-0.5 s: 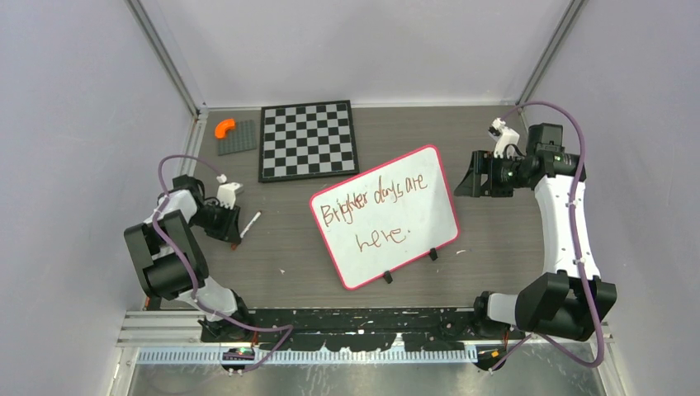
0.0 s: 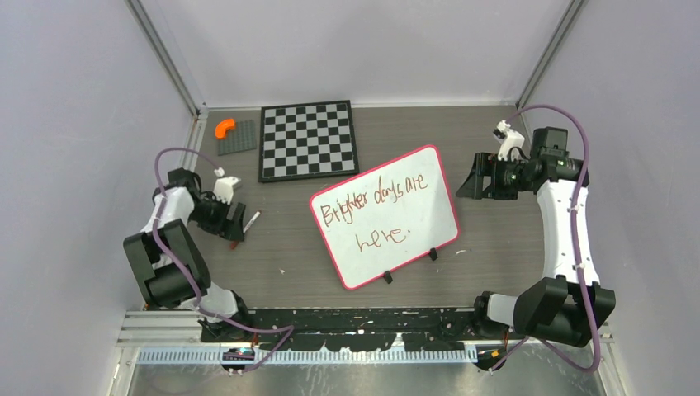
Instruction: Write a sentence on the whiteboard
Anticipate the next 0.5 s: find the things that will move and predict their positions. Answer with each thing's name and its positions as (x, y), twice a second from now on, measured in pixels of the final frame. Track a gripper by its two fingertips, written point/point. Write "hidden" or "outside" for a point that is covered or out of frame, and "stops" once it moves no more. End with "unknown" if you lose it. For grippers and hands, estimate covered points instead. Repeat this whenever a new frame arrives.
robot's left gripper: (224, 230)/(244, 238) (197, 163)/(227, 168)
robot's right gripper: (459, 193)/(482, 194) (493, 171)/(518, 175)

